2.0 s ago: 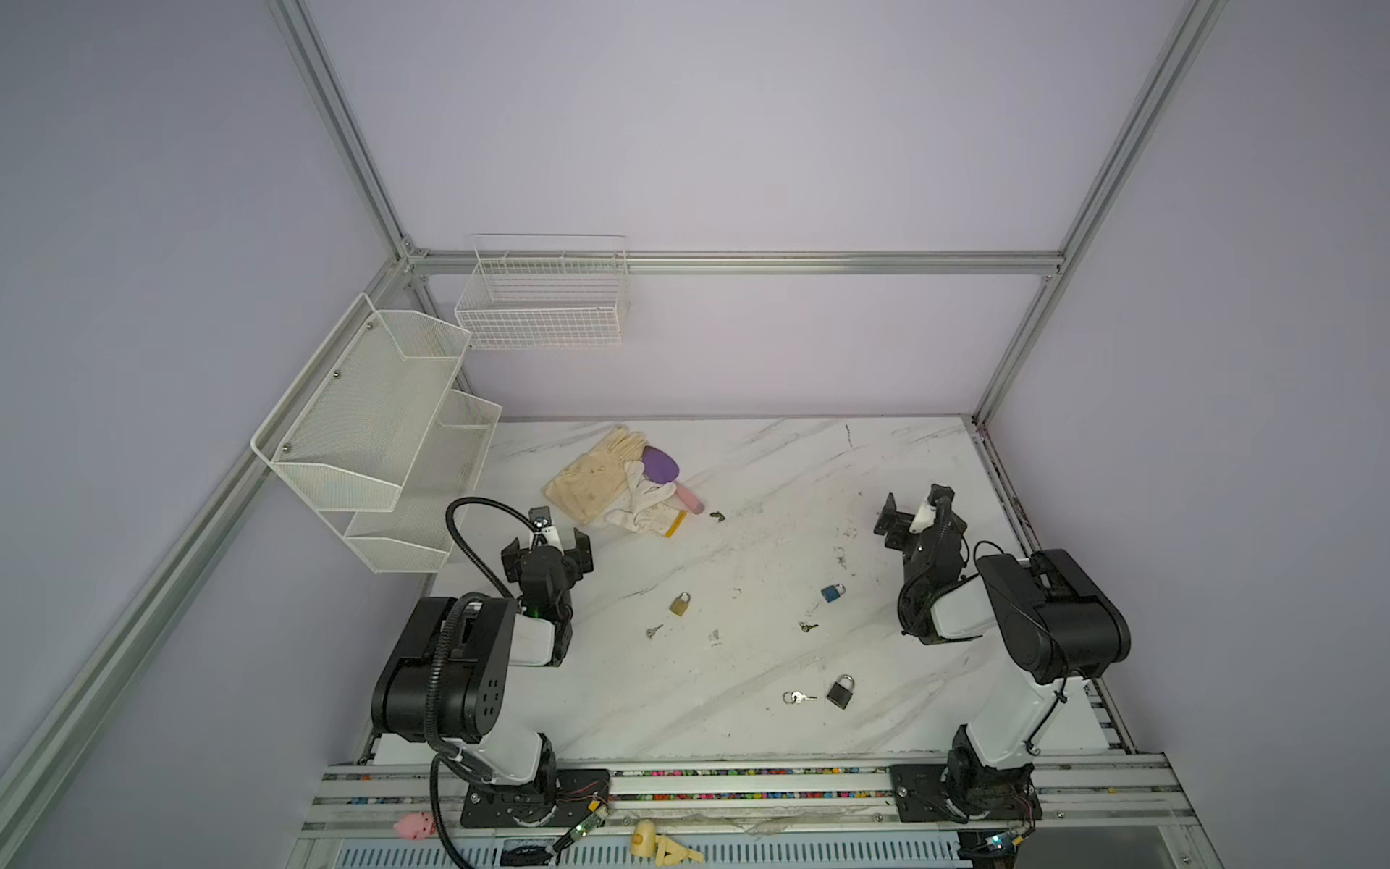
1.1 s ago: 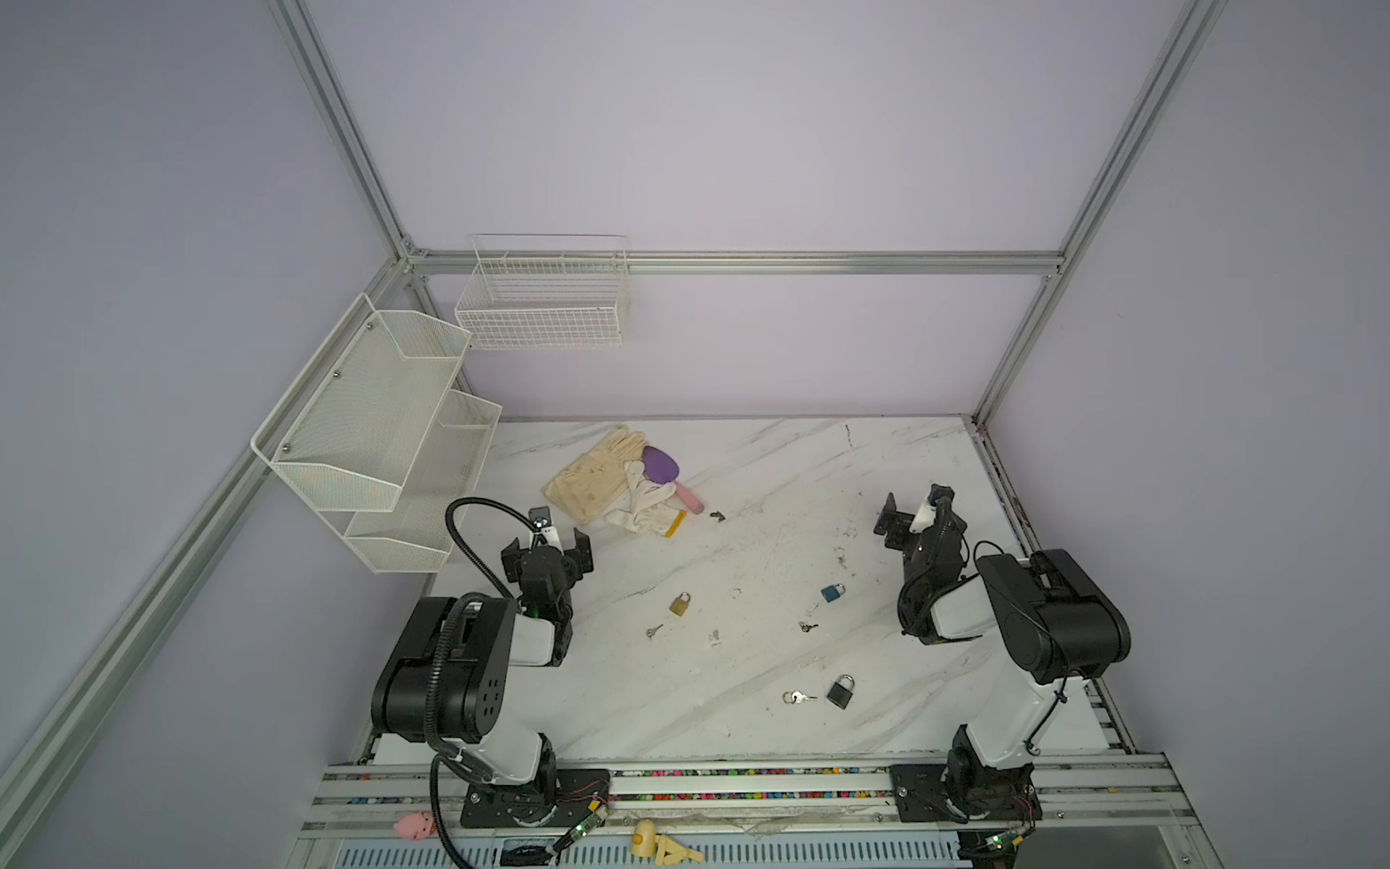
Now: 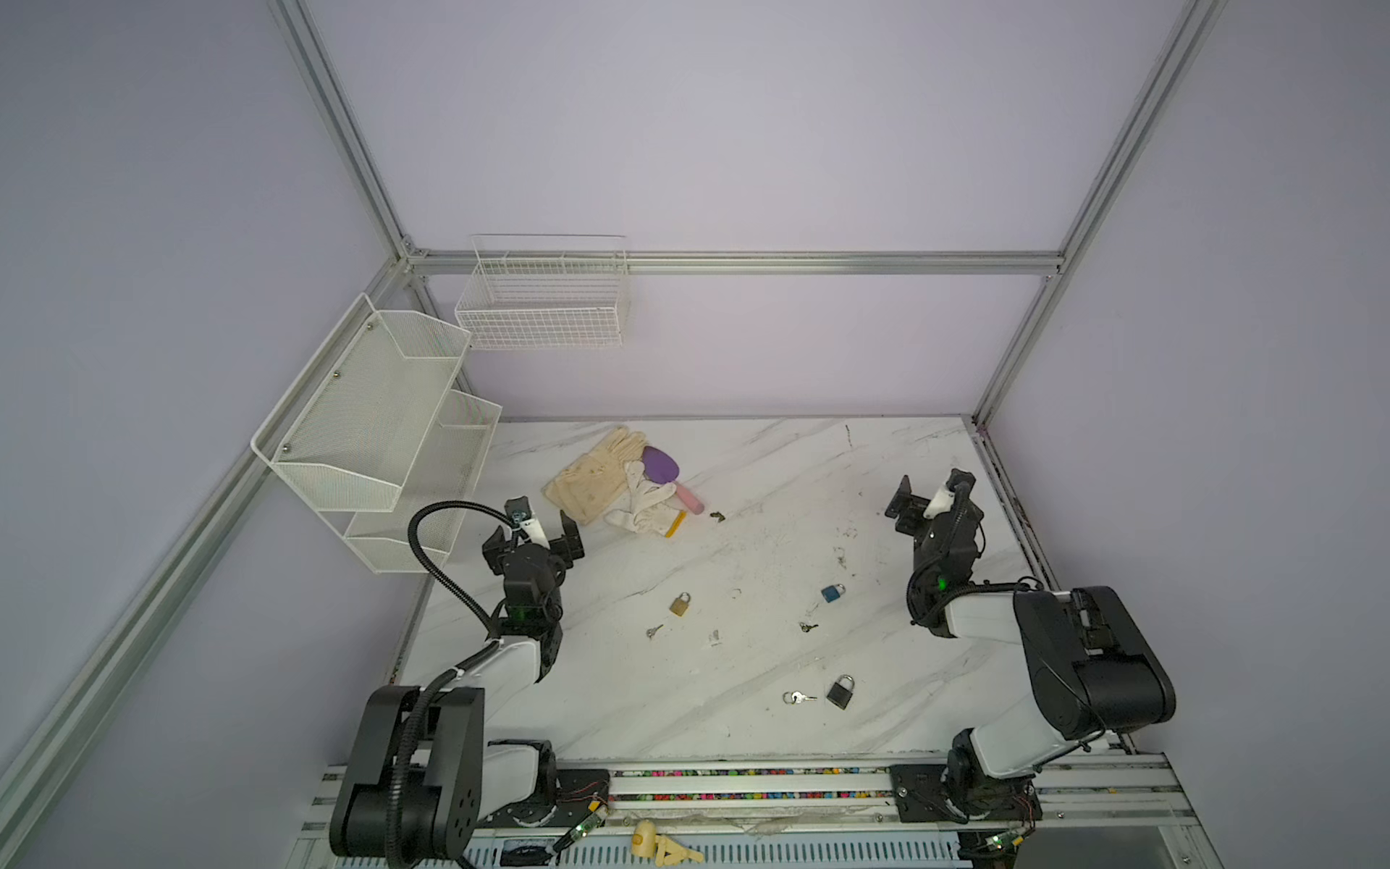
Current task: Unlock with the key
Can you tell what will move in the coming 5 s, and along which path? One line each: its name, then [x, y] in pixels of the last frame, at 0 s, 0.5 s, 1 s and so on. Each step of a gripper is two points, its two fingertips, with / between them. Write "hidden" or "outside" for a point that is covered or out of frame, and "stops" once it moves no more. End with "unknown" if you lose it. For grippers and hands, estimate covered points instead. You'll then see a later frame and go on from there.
robot's left gripper: [503, 528]/[561, 514] [510, 547]/[561, 520] [566, 549]/[610, 529] [641, 574]/[685, 570] [658, 583]/[704, 581] [657, 581]/[703, 578] [654, 581]/[700, 577] [652, 583]/[698, 578] [653, 589]/[699, 583] [661, 597]/[708, 594] [672, 598]/[719, 598]
robot's right gripper: [906, 477]/[959, 492] [915, 469]/[958, 499] [858, 489]/[900, 513] [777, 568]/[824, 580] [761, 609]/[810, 618] [753, 613]/[802, 617] [745, 619]/[795, 618] [759, 639]/[811, 636] [781, 628]/[825, 633] [810, 633]/[832, 640] [812, 639]/[828, 644]

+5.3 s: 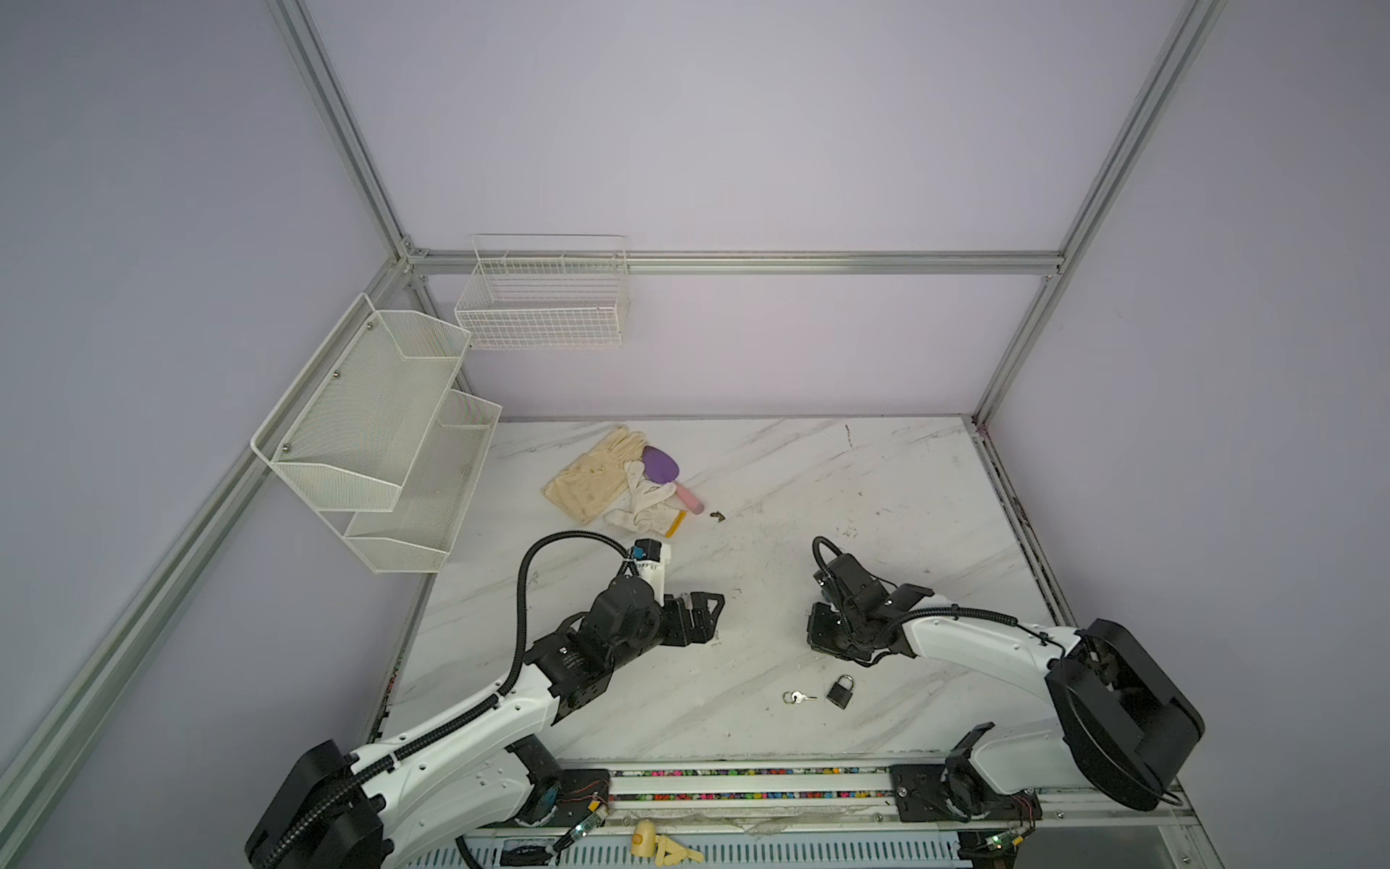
robot's left gripper: [675, 598]/[722, 600] [675, 599]/[722, 600] [675, 596]/[721, 595] [664, 590]/[709, 585] [638, 578]/[672, 563] [665, 582]/[687, 570] [694, 580]/[710, 572] [711, 581]/[718, 578] [712, 581]/[713, 580] [708, 564]/[709, 563] [738, 504]/[739, 504]
robot's right gripper: [810, 637]/[822, 641] [813, 637]/[817, 639] [813, 632]/[815, 632] [778, 596]/[780, 596] [732, 602]/[733, 601] [708, 603]/[709, 601] [704, 609]/[705, 607] [707, 604]/[708, 602] [708, 603]/[708, 601] [710, 601]/[718, 583] [751, 558]/[764, 542]

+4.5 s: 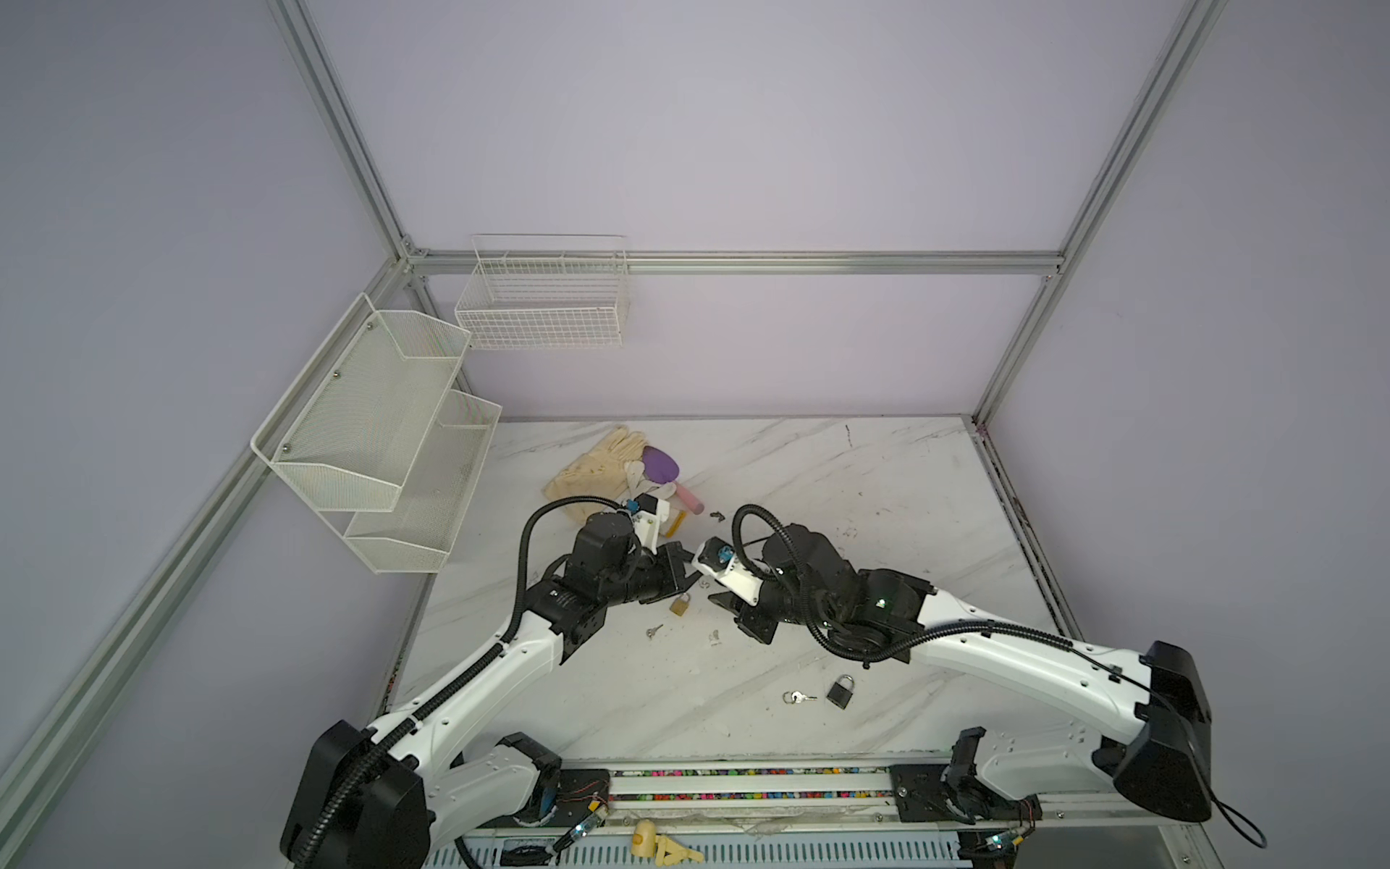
small dark key: hidden hidden [762, 519] [763, 519] [764, 520] [764, 521] [764, 521] [764, 521] [768, 521] [810, 520] [867, 537]
robot's left gripper: [708, 564]/[709, 563] [738, 504]/[739, 504] [760, 496]/[761, 497] [764, 495]/[765, 496] [769, 499]/[770, 500] [771, 499]/[772, 499] [771, 499]/[772, 500] [771, 499]/[772, 499] [768, 497]/[773, 501] [750, 481]/[772, 489] [780, 544]/[803, 551]
robot's right gripper: [709, 601]/[717, 583] [751, 558]/[764, 542] [777, 522]/[779, 517] [770, 519]/[769, 516] [767, 518]/[766, 517] [767, 525]/[766, 523] [766, 522]/[764, 521] [765, 521]/[765, 521] [766, 523]/[766, 523] [810, 520]/[810, 521] [870, 547]/[872, 548]

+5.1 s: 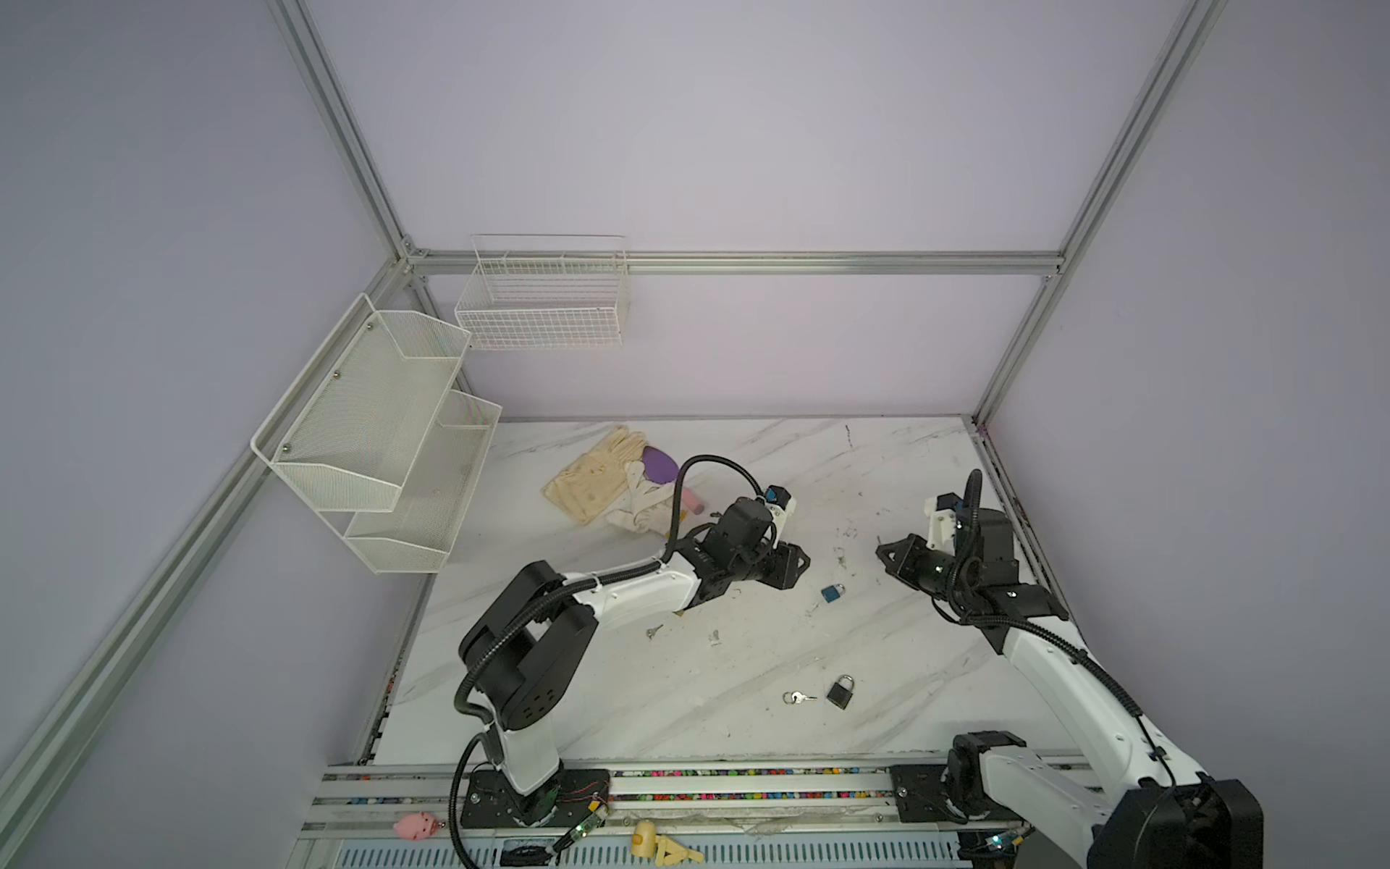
small dark key: [877, 543] [886, 547] [888, 547] [890, 547] [890, 547] [892, 547] [893, 547] [893, 547] [892, 547] [884, 541] [796, 552]
robot's left gripper: [787, 554]/[810, 563] [823, 566]/[846, 578] [822, 579]/[844, 592] [825, 587]/[847, 602] [828, 586]/[847, 598] [826, 582]/[843, 593] [823, 583]/[838, 593] [821, 588]/[836, 597] [821, 589]/[833, 596] [806, 562]/[818, 565] [745, 511]/[756, 506]
robot's right gripper: [879, 550]/[881, 551] [889, 554]/[891, 555] [890, 553]/[892, 554] [891, 553]/[892, 554] [892, 553]/[893, 554] [892, 552]/[894, 553] [892, 552]/[894, 553] [891, 552]/[893, 552] [891, 551]/[893, 552] [884, 548]/[886, 549] [806, 557]/[808, 558]

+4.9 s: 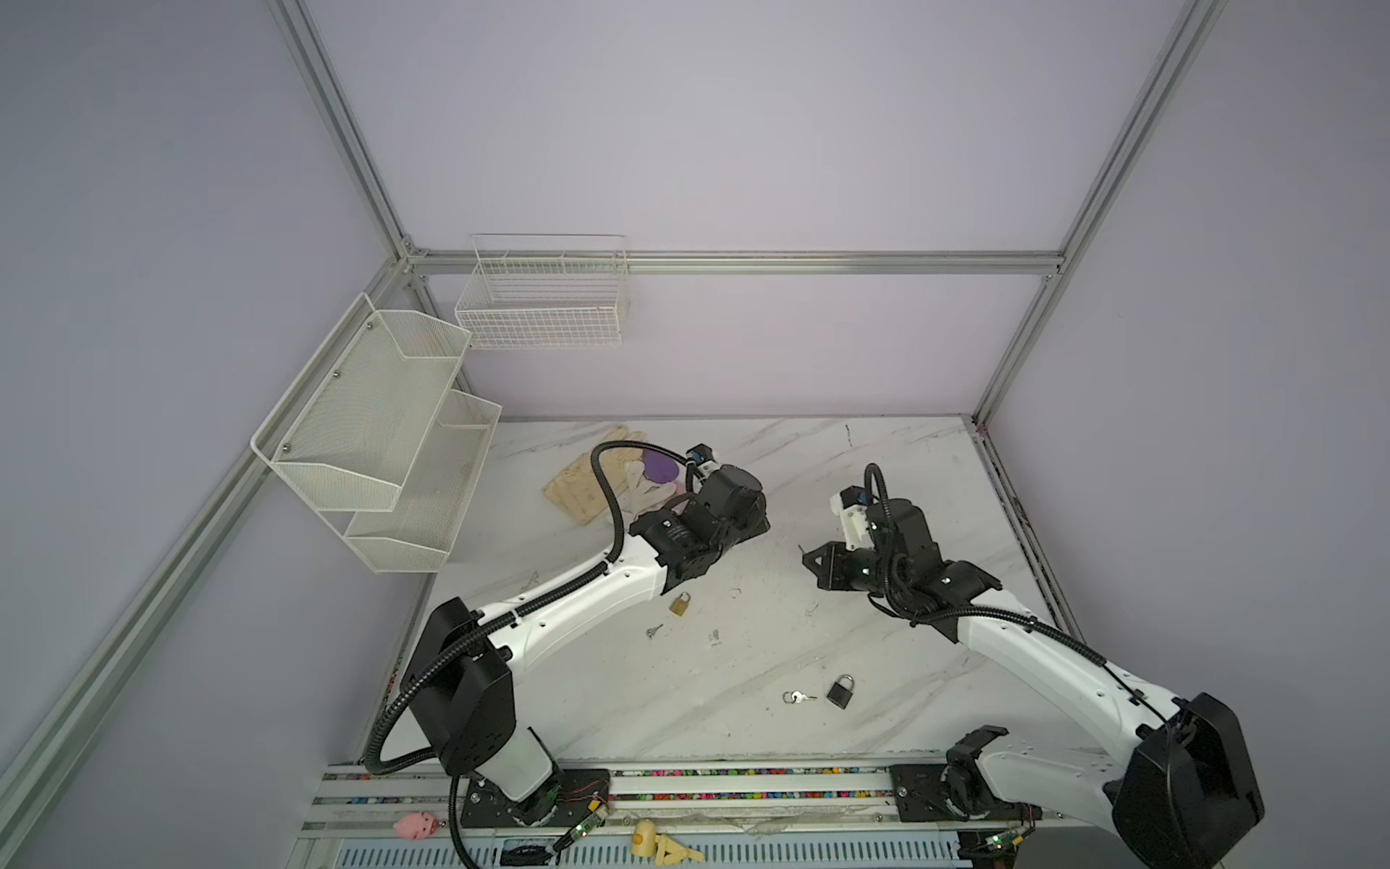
small dark key: [801, 552] [760, 555] [718, 558] [718, 551] [715, 553] [715, 552] [715, 550] hidden hidden hidden hidden
robot's left gripper: [744, 510]/[755, 505] [694, 532]/[701, 522] [697, 537]/[704, 528] [701, 541]/[708, 532] [705, 543]/[713, 534] [706, 542]/[714, 533] [705, 541]/[713, 533] [708, 544]/[716, 536] [714, 539]/[721, 530] [712, 524]/[718, 515] [707, 538]/[715, 530]
robot's right gripper: [807, 558]/[809, 558] [729, 572]/[731, 572] [716, 566]/[718, 565] [724, 556]/[726, 556] [719, 560]/[720, 560] [722, 556]/[724, 555] [717, 555]/[718, 555] [719, 549]/[721, 549] [719, 543]/[720, 543] [718, 529]/[719, 530] [732, 529]/[745, 534]

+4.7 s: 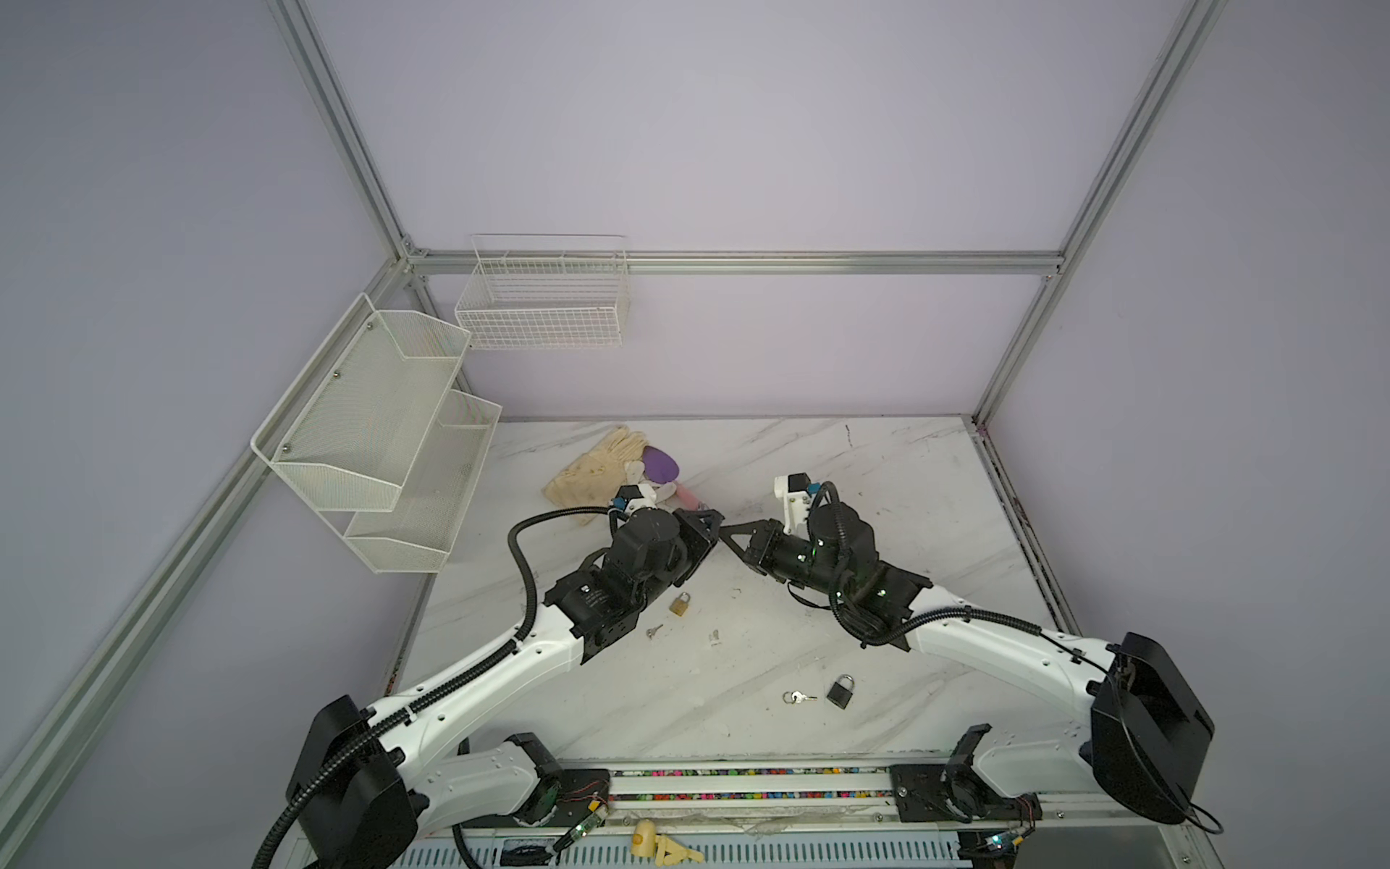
blue padlock: [710, 521] [722, 538] [733, 554] [744, 567] [748, 568] [751, 568] [751, 563] [751, 561] [751, 561] [751, 561] hidden
robot's left gripper: [712, 525]/[718, 517] [695, 537]/[705, 531] [707, 556]/[717, 562] [742, 567]/[751, 576] [743, 566]/[753, 576] [748, 566]/[758, 576] [745, 560]/[755, 570] [744, 558]/[754, 568] [743, 555]/[753, 565] [740, 554]/[750, 564] [751, 545]/[763, 547]
robot's right gripper: [722, 530]/[723, 530] [740, 533]/[760, 537] [754, 520]/[786, 516] [741, 536]/[776, 529] [746, 547]/[782, 538] [751, 549]/[791, 539] [750, 547]/[787, 539] [765, 538]/[803, 531] [765, 543]/[803, 535] [773, 539]/[814, 531] [820, 520]/[869, 529]

